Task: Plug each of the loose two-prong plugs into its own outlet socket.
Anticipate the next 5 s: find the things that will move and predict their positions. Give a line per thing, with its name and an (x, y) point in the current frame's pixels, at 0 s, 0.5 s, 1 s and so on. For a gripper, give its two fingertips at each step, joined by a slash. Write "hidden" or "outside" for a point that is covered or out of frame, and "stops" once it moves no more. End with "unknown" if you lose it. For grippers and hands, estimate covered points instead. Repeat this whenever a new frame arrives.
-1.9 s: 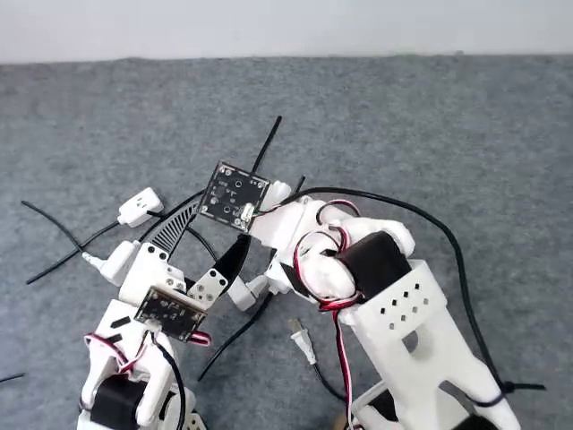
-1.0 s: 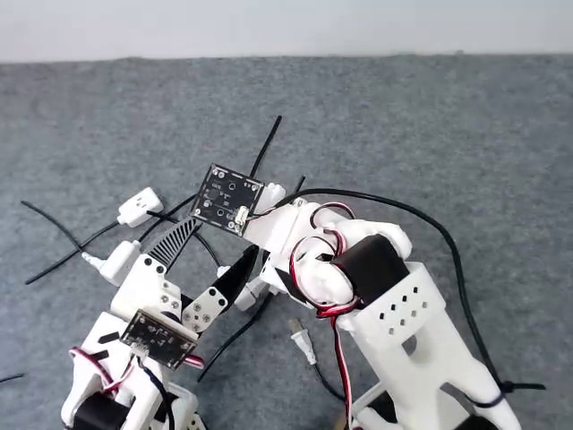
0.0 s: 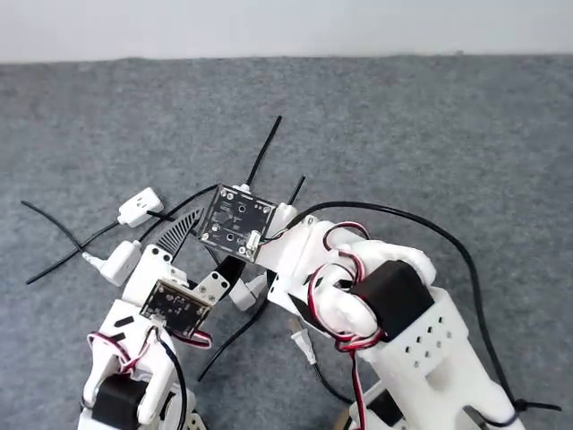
left gripper: (204, 207)/(249, 245) (206, 211)/(250, 251) (210, 219)/(254, 260) (198, 207)/(242, 249) (143, 206)/(193, 230) (82, 229)/(139, 228) (26, 283)/(89, 254) (22, 297)/(84, 265) stops
right gripper: (269, 273)/(282, 264) (269, 273)/(282, 264) (269, 278)/(281, 269) (268, 279)/(280, 271) (264, 278)/(276, 270) (256, 273)/(268, 264) (244, 261)/(256, 252) (256, 258)/(268, 249) (277, 266)/(288, 257) (280, 285)/(291, 276) (277, 292)/(288, 283)

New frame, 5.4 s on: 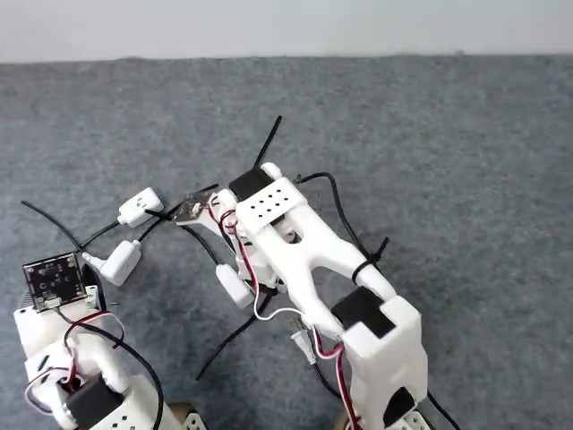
white outlet socket with black cord: (235, 286) (224, 273) stops
white two-prong plug with black cord: (257, 282) hidden hidden (251, 266) stops
left gripper: (25, 297)/(86, 263) (25, 297)/(86, 263) (25, 297)/(86, 263) (25, 297)/(86, 263) (25, 297)/(86, 263) (25, 297)/(86, 263) (47, 279)/(109, 257) (128, 254)/(184, 261) (217, 261)/(252, 292) (252, 276)/(266, 317) (258, 263)/(285, 307)
right gripper: (275, 292)/(286, 283) (267, 285)/(278, 276) (267, 289)/(278, 280) (279, 279)/(289, 270) (287, 275)/(297, 266) (285, 279)/(295, 270) (280, 278)/(290, 269) (278, 264)/(289, 255) (277, 245)/(288, 236) (275, 238)/(286, 229) (261, 248)/(271, 239)

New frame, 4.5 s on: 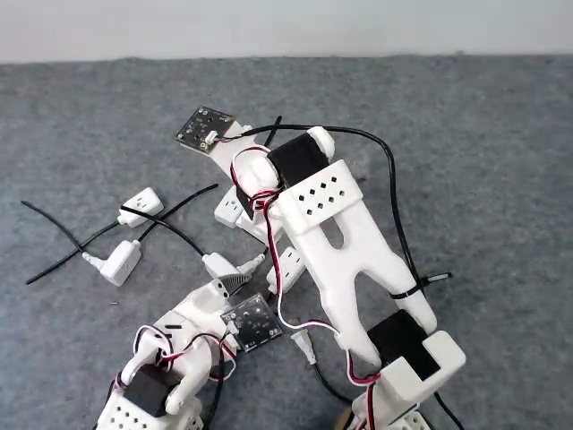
left gripper: (252, 276)/(266, 317) (258, 263)/(285, 307) (258, 261)/(285, 304) (243, 251)/(276, 292) (235, 249)/(273, 290) (224, 229)/(257, 275) (218, 230)/(251, 275) (213, 236)/(248, 279) (209, 242)/(246, 284) (213, 246)/(249, 288) (219, 250)/(251, 294)
right gripper: (275, 238)/(286, 229) (261, 248)/(271, 239) (261, 240)/(271, 231) (262, 242)/(273, 233) (255, 255)/(266, 247) (256, 260)/(267, 251) (257, 260)/(268, 251) (258, 260)/(269, 251) (259, 260)/(269, 251) (257, 262)/(267, 253) (251, 269)/(262, 260)

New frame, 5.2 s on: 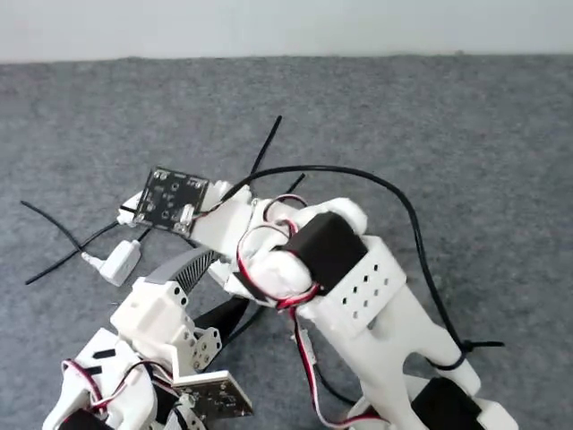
left gripper: (220, 252)/(252, 297) (224, 255)/(254, 298) (227, 257)/(258, 301) (232, 258)/(264, 305) (241, 263)/(273, 310) (250, 269)/(281, 315) (223, 257)/(259, 295) (192, 247)/(237, 273) (184, 240)/(232, 263) stops
right gripper: (248, 273)/(259, 264) (254, 275)/(265, 266) (258, 276)/(269, 267) (262, 277)/(273, 268) (266, 279)/(277, 270) (269, 280)/(280, 271) (269, 284)/(280, 275) (264, 281)/(274, 272) (267, 277)/(277, 267) (276, 273)/(286, 263) (278, 280)/(288, 269)

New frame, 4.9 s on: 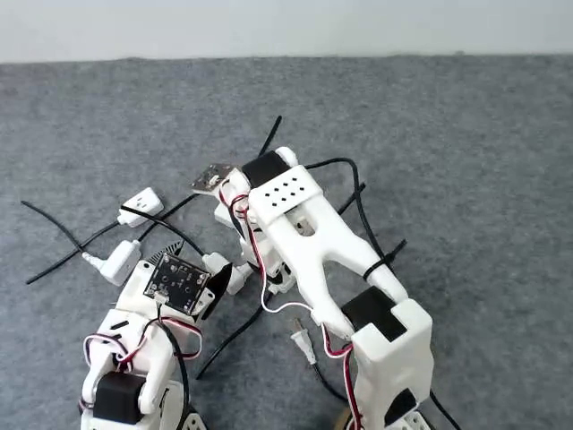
white outlet socket with black cord: (286, 270) (286, 270) (286, 270) (286, 270) (286, 270) (286, 270) (286, 271) (286, 272) (283, 276) (280, 281) (280, 283)
left gripper: (184, 240)/(232, 263) (185, 240)/(232, 263) (185, 239)/(233, 262) (185, 239)/(233, 262) (185, 239)/(233, 262) (185, 239)/(233, 262) (185, 239)/(233, 262) (185, 239)/(233, 262) (181, 238)/(228, 260) (168, 235)/(217, 253) (154, 231)/(205, 246)
right gripper: (278, 280)/(288, 270) (277, 276)/(287, 266) (279, 270)/(290, 261) (284, 268)/(295, 258) (283, 270)/(294, 260) (282, 270)/(293, 259) (281, 270)/(292, 259) (282, 272)/(293, 261) (278, 276)/(289, 266) (272, 284)/(283, 273) (272, 290)/(283, 279)

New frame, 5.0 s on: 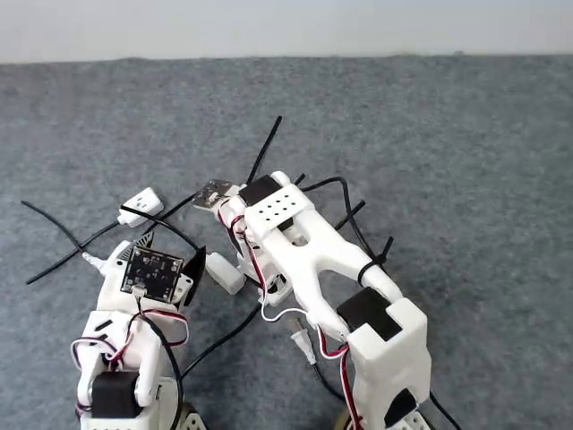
left gripper: (154, 231)/(205, 246) (151, 227)/(204, 242) (133, 218)/(193, 230) (77, 232)/(148, 231) (11, 260)/(88, 243) (31, 244)/(103, 233) (72, 210)/(133, 207) (145, 222)/(197, 234) (172, 245)/(218, 268) (160, 242)/(207, 265) (158, 250)/(204, 274)
right gripper: (272, 290)/(283, 279) (268, 271)/(285, 257) (273, 221)/(308, 196) (313, 248)/(353, 213) (364, 325)/(399, 288) (365, 325)/(400, 289) (368, 322)/(404, 288) stops

